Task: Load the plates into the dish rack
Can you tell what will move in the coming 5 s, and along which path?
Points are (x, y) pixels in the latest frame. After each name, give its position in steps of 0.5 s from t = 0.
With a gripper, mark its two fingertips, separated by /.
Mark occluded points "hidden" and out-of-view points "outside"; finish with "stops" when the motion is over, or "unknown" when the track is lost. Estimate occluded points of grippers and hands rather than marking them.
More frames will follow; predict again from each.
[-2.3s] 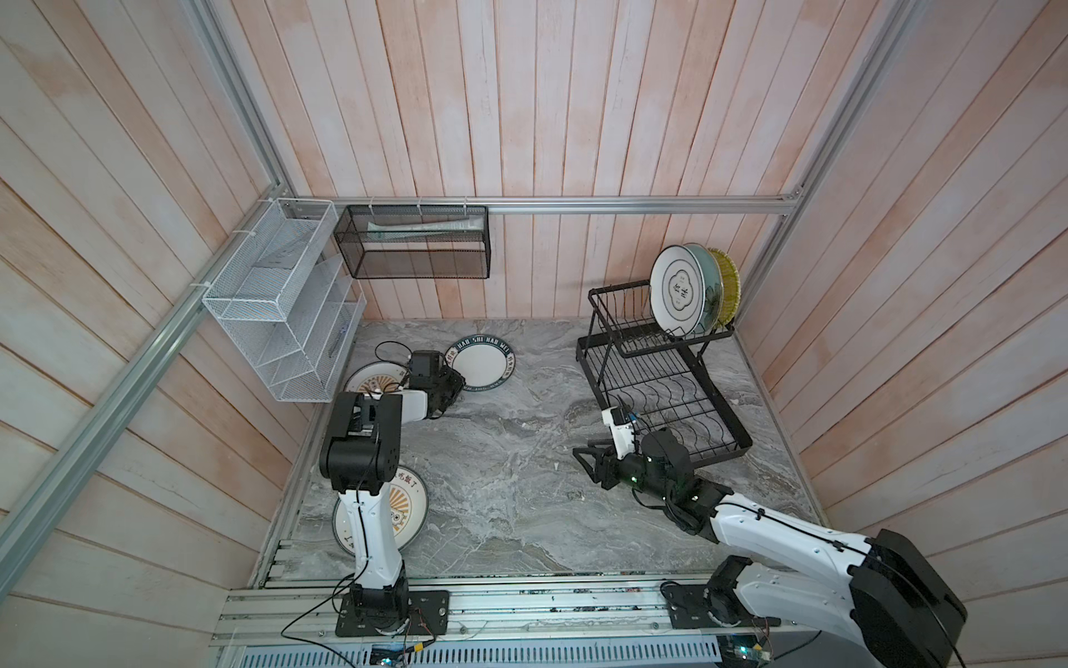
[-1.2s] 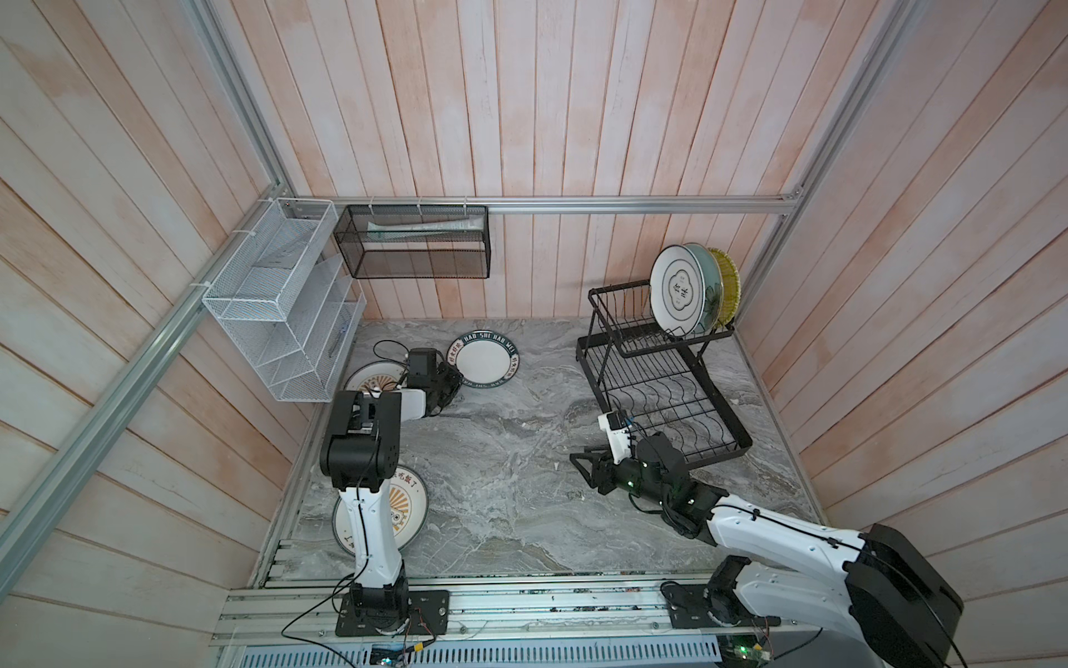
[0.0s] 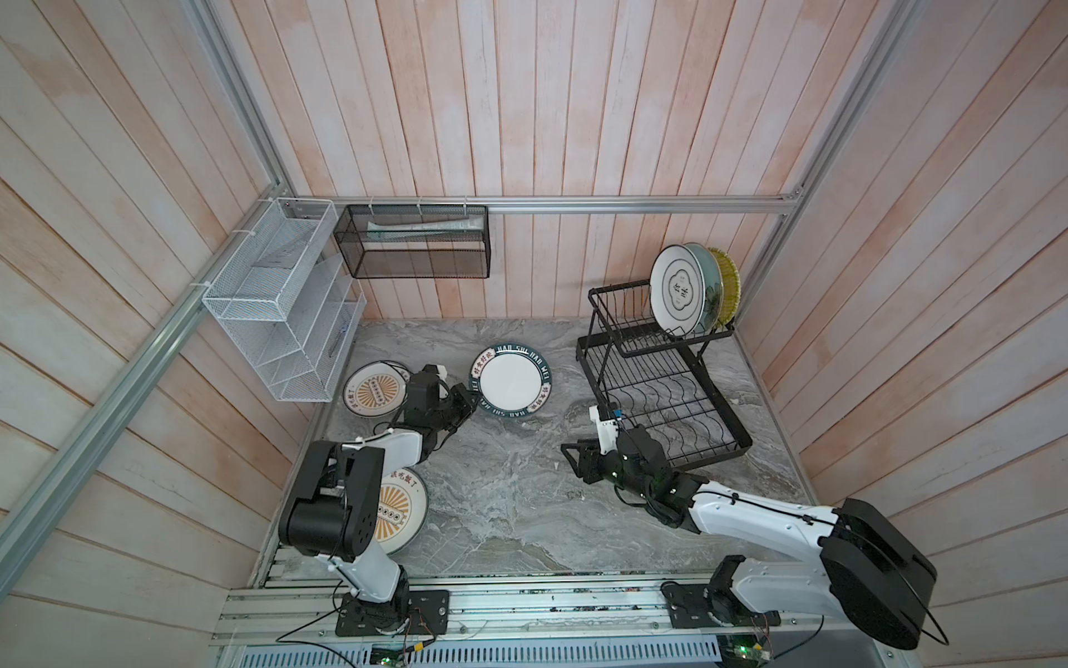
white plate with green lettered rim: (511, 381) (517, 409) (524, 419) (532, 425) (534, 426) (534, 425) (539, 423) (558, 400) (605, 341) (656, 292) (674, 282)
robot's left gripper: (480, 395)/(481, 394) (481, 422)/(482, 422) (487, 434)/(487, 433) (495, 433)/(495, 433) (497, 434)/(497, 434) (497, 432)/(498, 432) (497, 434)/(502, 433) (496, 429)/(501, 428) (495, 425)/(500, 425) (485, 426)/(491, 426) (482, 429)/(487, 429)
robot's right gripper: (562, 447)/(578, 443) (559, 437)/(579, 434) (557, 423)/(575, 421) (555, 423)/(568, 421) (557, 422)/(562, 421) (559, 417)/(561, 417) (561, 417)/(563, 416) (583, 403)/(585, 403) (629, 335)/(632, 335) (689, 290)/(693, 290) (708, 284)/(712, 284)

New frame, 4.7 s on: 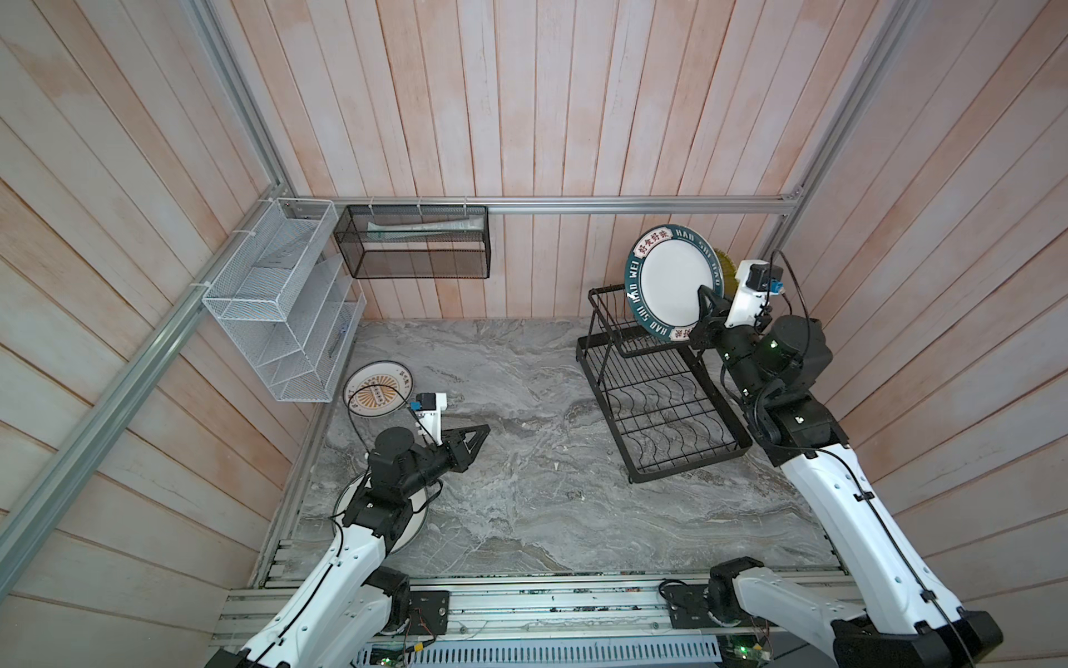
white plate with green lettered rim: (674, 282) (674, 282) (672, 282) (664, 286) (660, 288) stops
robot's right gripper: (701, 287)/(705, 287) (699, 282)/(703, 282) (690, 277)/(694, 277) (681, 280)/(685, 280) (678, 282)/(682, 282) (678, 284)/(681, 283) (676, 289)/(680, 289) stops

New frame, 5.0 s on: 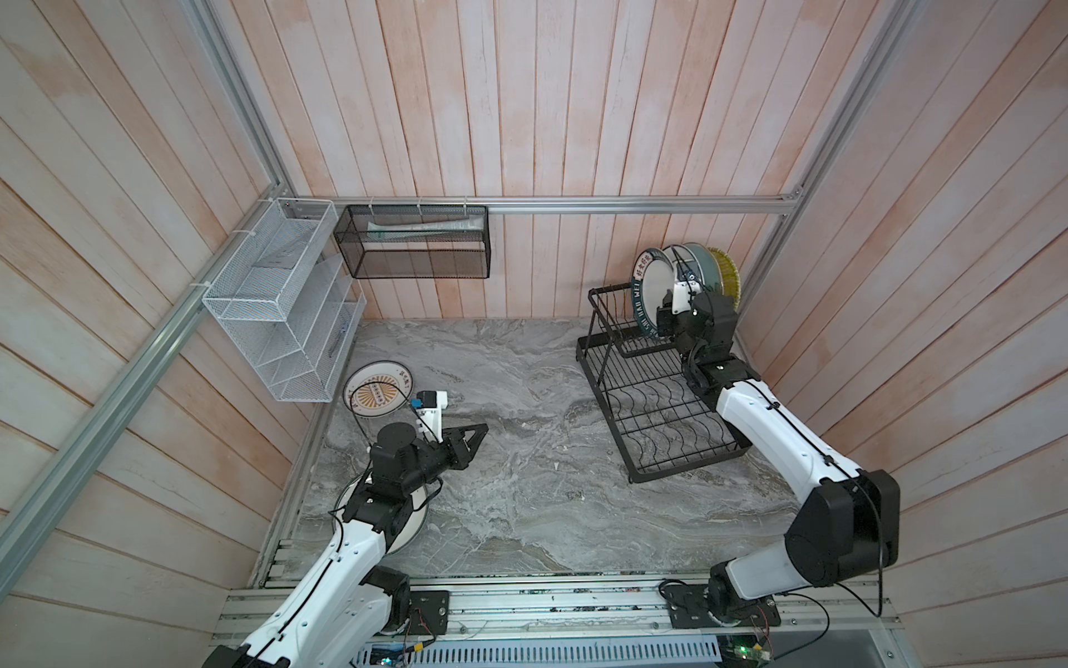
robot's left gripper: (482, 428)/(487, 427) (481, 428)/(486, 427) (471, 421)/(477, 420) (458, 427)/(466, 424) (456, 429)/(464, 425) (458, 426)/(466, 424) (454, 430)/(462, 427) (452, 434)/(461, 432) (451, 433)/(460, 430) (444, 432)/(453, 429) (442, 431)/(451, 428)
robot's right gripper: (668, 292)/(684, 289) (680, 279)/(704, 277) (677, 318)/(702, 315) (610, 400)/(626, 393) (570, 425)/(584, 417) (563, 428)/(575, 422) (540, 445)/(551, 441) (513, 460)/(521, 458) (482, 475)/(490, 476) (456, 482)/(464, 487) (437, 480)/(445, 485)

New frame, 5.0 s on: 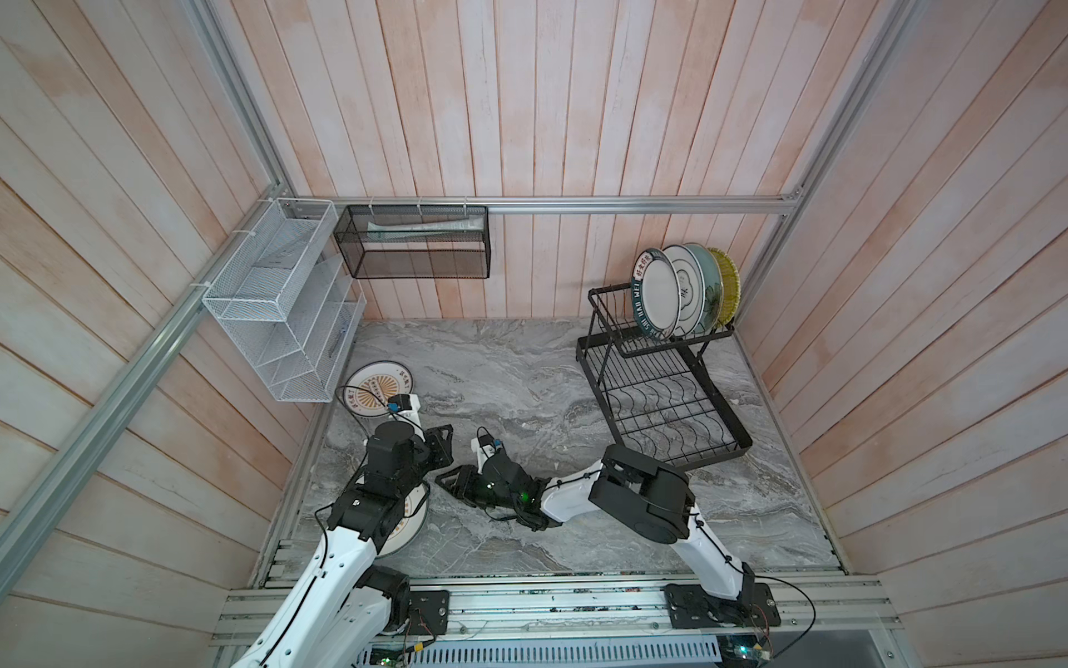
large white plate with orange sunburst: (381, 509) (381, 509) (381, 509) (383, 508) (385, 507) (407, 490) (458, 457) (496, 443) stops
robot's right gripper: (436, 480)/(444, 485) (427, 482)/(436, 486) (416, 487)/(424, 490) (415, 489)/(419, 490) (418, 488)/(420, 489) (441, 476)/(443, 476) (495, 454)/(496, 455) (535, 446)/(536, 447) (541, 443)/(545, 446) (545, 438)/(553, 442) (567, 445)/(580, 450)

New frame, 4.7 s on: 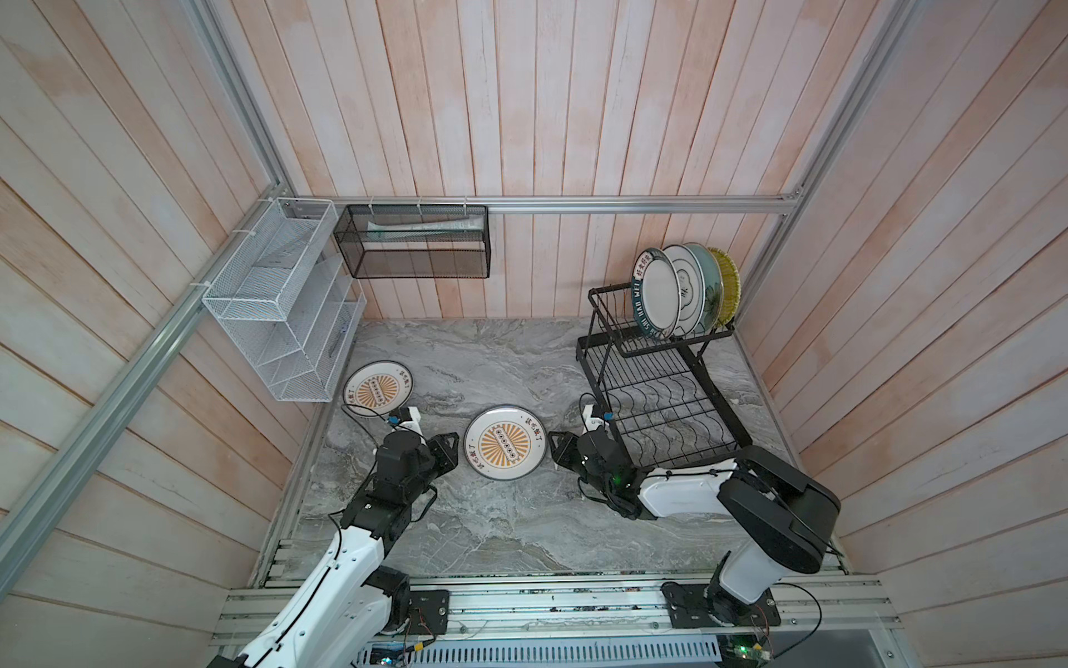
large white plate with orange sunburst: (504, 443) (504, 443) (504, 443) (504, 443) (503, 443) (502, 443) (503, 445) (504, 447) (509, 438) (523, 421) (550, 401)
robot's left gripper: (448, 441)/(457, 436) (442, 444)/(450, 439) (443, 453)/(451, 447) (452, 458)/(461, 453) (452, 456)/(461, 451) (454, 457)/(463, 452) (456, 457)/(465, 452) (455, 455)/(464, 450) (456, 440)/(466, 435) (463, 415)/(475, 410) (494, 417)/(506, 415)
robot's right gripper: (550, 434)/(559, 438) (566, 445)/(581, 450) (539, 437)/(555, 442) (535, 443)/(550, 448) (528, 445)/(541, 451) (525, 445)/(534, 451) (527, 448)/(532, 451) (531, 449)/(534, 451) (539, 449)/(540, 450) (556, 426)/(557, 427) (587, 409)/(589, 410)

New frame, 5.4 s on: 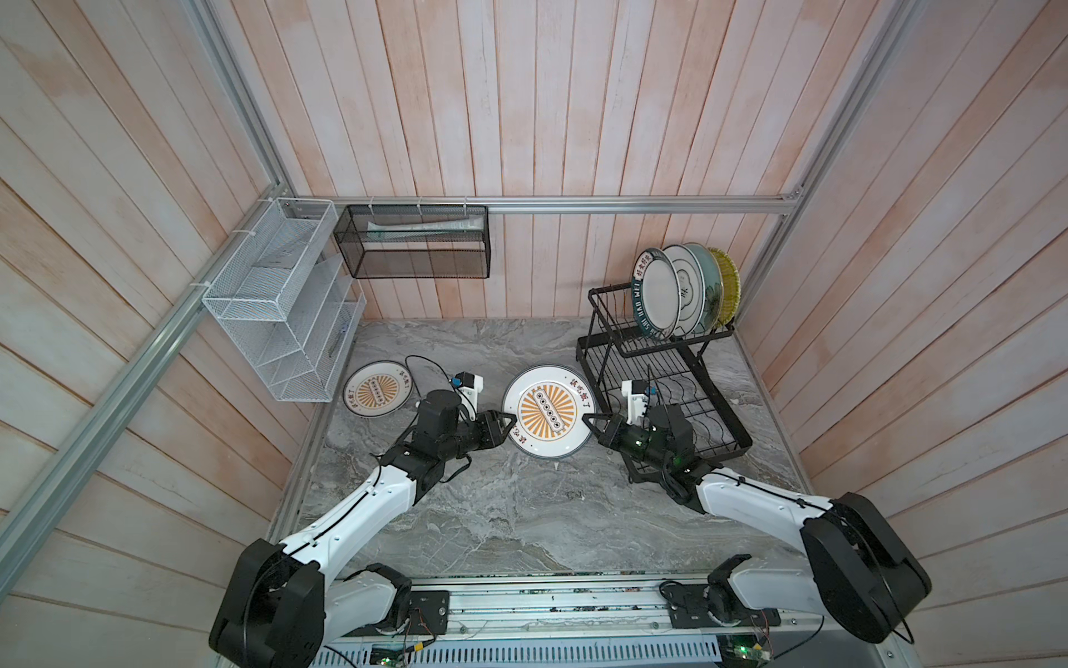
large white plate with orange sunburst: (549, 411) (544, 412) (548, 409) (550, 404) (550, 401) (548, 398) (550, 398) (581, 369) (619, 304) (635, 271) (632, 278)
robot's right gripper: (584, 416)/(585, 417) (580, 416)/(581, 417) (582, 414)/(583, 415) (583, 407)/(587, 410) (569, 408)/(573, 411) (563, 408)/(564, 409) (563, 411)/(565, 412) (600, 378)/(602, 379) (637, 309)/(640, 309) (655, 283)/(660, 283) (647, 288)/(652, 288)

